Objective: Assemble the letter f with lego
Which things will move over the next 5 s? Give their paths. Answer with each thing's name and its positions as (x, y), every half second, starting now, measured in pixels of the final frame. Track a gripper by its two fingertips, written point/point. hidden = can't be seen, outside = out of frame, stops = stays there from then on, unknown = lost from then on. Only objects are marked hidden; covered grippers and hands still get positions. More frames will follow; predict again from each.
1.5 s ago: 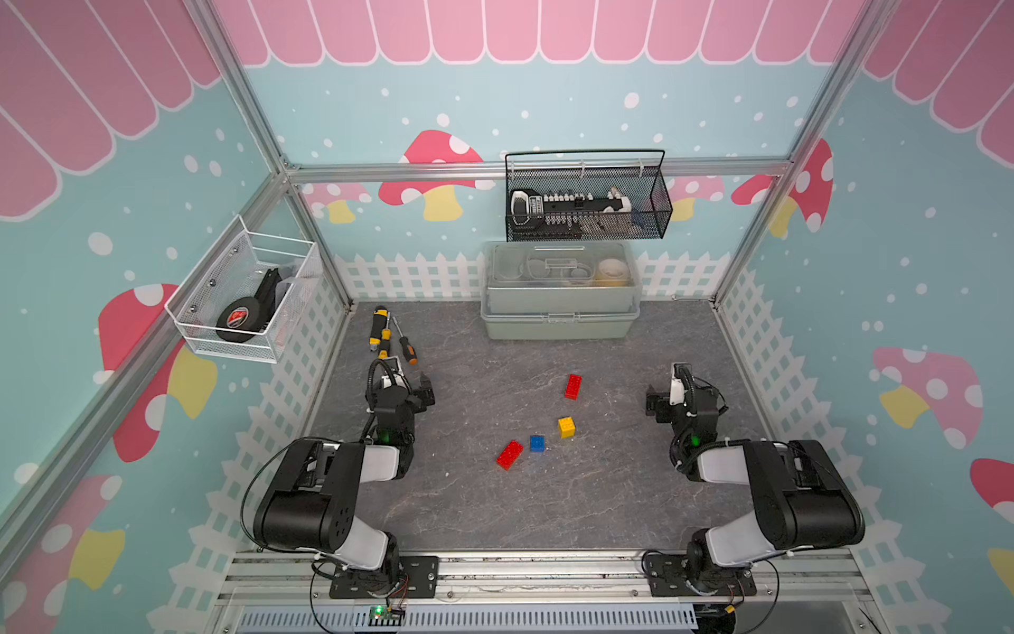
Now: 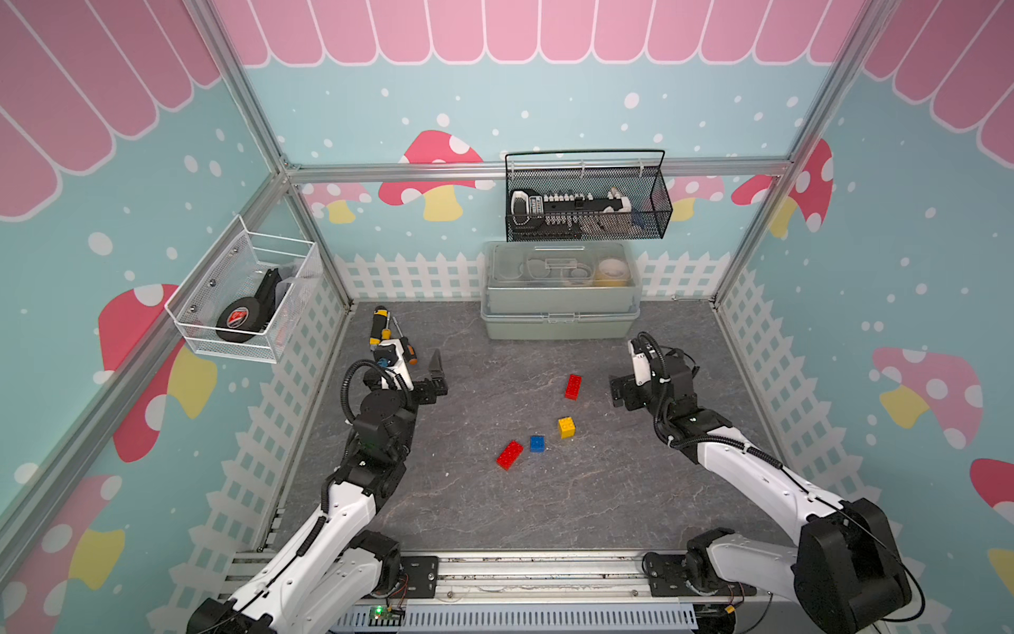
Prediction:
yellow lego brick: (566, 426) hidden hidden hidden hidden hidden (543, 412) (543, 416) (534, 409) stops
left gripper: (401, 352)/(437, 350) (422, 385)/(457, 392) (444, 419)/(476, 433) (460, 445)/(490, 465) (453, 442)/(485, 462) stops
right gripper: (612, 379)/(637, 376) (596, 403)/(608, 393) (581, 426)/(579, 411) (569, 444)/(556, 424) (568, 438)/(557, 423) (560, 428)/(550, 416) (547, 419)/(540, 407) (544, 422)/(545, 409) (532, 414)/(537, 403) stops

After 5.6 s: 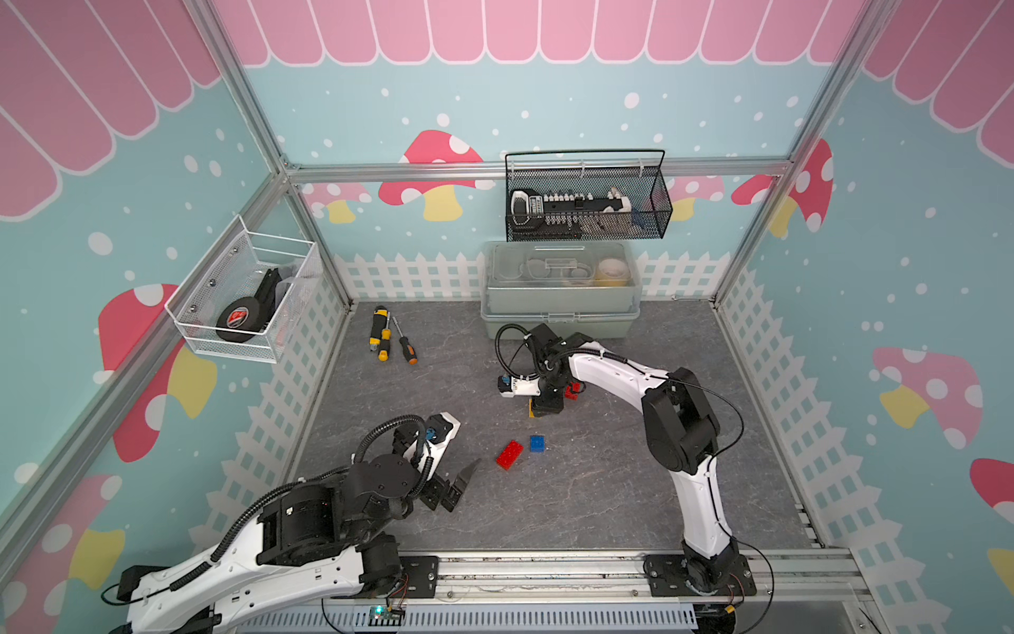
right gripper: (535, 417)/(537, 398) (535, 379)/(547, 366) (548, 385)/(572, 380) (559, 391)/(585, 391) (556, 391)/(585, 394) (559, 390)/(583, 393) (562, 387)/(581, 390) (562, 388)/(581, 390) (565, 389)/(582, 385) (566, 389)/(577, 378) (561, 397)/(566, 384)

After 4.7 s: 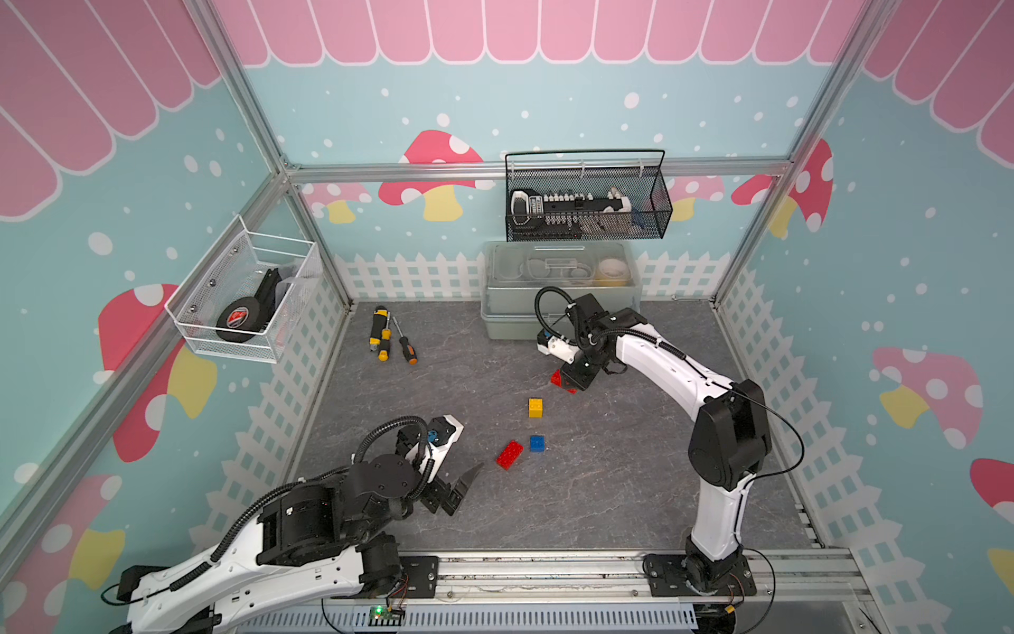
red lego brick: (564, 382) (551, 398) (541, 400) stops
right gripper: (566, 388)/(574, 376) (558, 403)/(560, 390) (547, 405)/(549, 392) (540, 404)/(542, 391) stops

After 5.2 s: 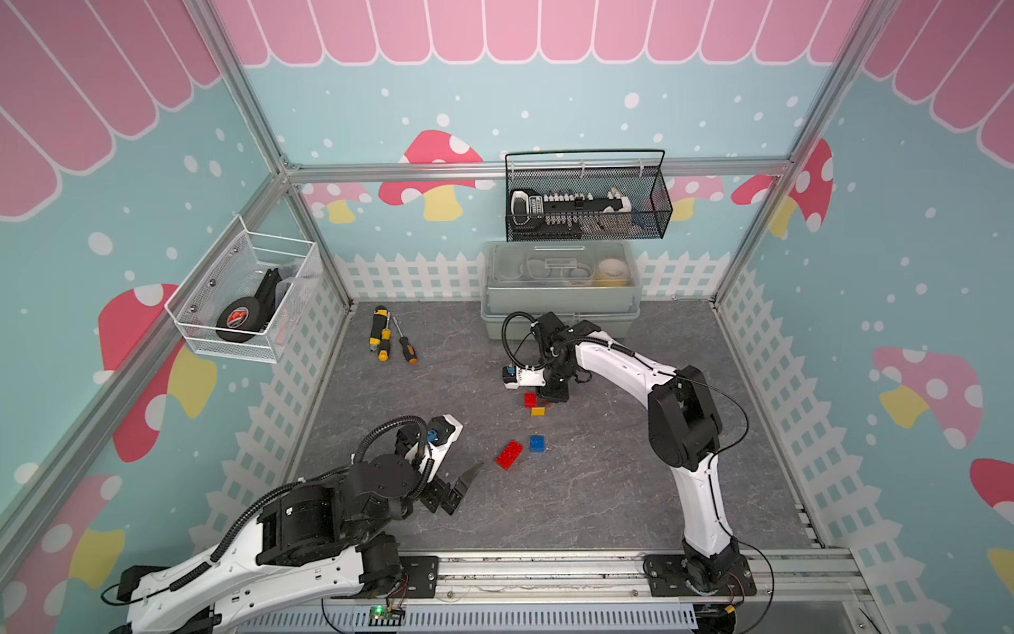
right gripper: (539, 404)/(540, 391) (540, 404)/(541, 391) (541, 404)/(542, 391) (542, 403)/(543, 390) (542, 402)/(543, 389) (542, 401)/(543, 389) (542, 401)/(543, 388) (542, 401)/(543, 388) (540, 405)/(543, 387) (541, 414)/(544, 395) (538, 437)/(541, 418)

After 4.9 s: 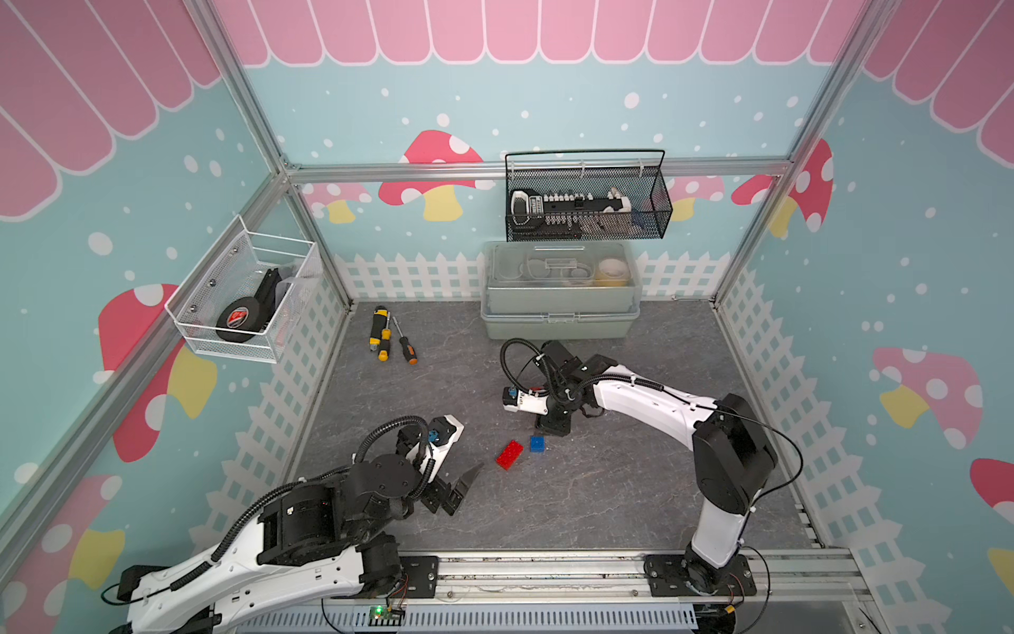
blue lego brick: (537, 444) (537, 444) (537, 444) (537, 444) (535, 434) (536, 393) (545, 380) (543, 385) stops
right gripper: (539, 434)/(542, 415) (535, 446)/(538, 428) (534, 452)/(537, 436) (535, 450)/(537, 437) (534, 440)/(536, 427) (540, 402)/(542, 388) (550, 388)/(551, 376) (548, 391)/(550, 379) stops

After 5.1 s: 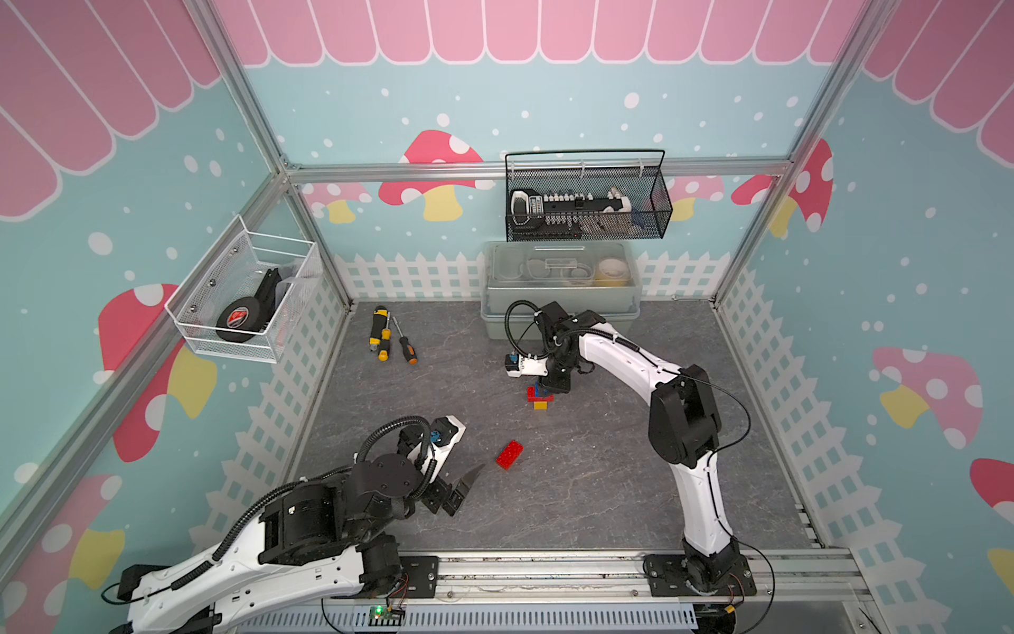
left gripper: (455, 444)/(485, 463) (455, 444)/(485, 463) (455, 444)/(485, 463) (455, 444)/(485, 463) (455, 444)/(485, 463) (455, 444)/(485, 463) (455, 444)/(485, 463) (455, 444)/(485, 463) (448, 442)/(481, 460) (441, 440)/(477, 457) (429, 437)/(469, 453)
right gripper: (543, 395)/(545, 382) (545, 396)/(547, 384) (545, 396)/(547, 384) (545, 396)/(547, 384) (545, 398)/(547, 385) (543, 398)/(545, 385) (543, 403)/(547, 388) (543, 406)/(547, 388) (536, 423)/(536, 405) (530, 441)/(526, 422) (526, 455)/(520, 436)

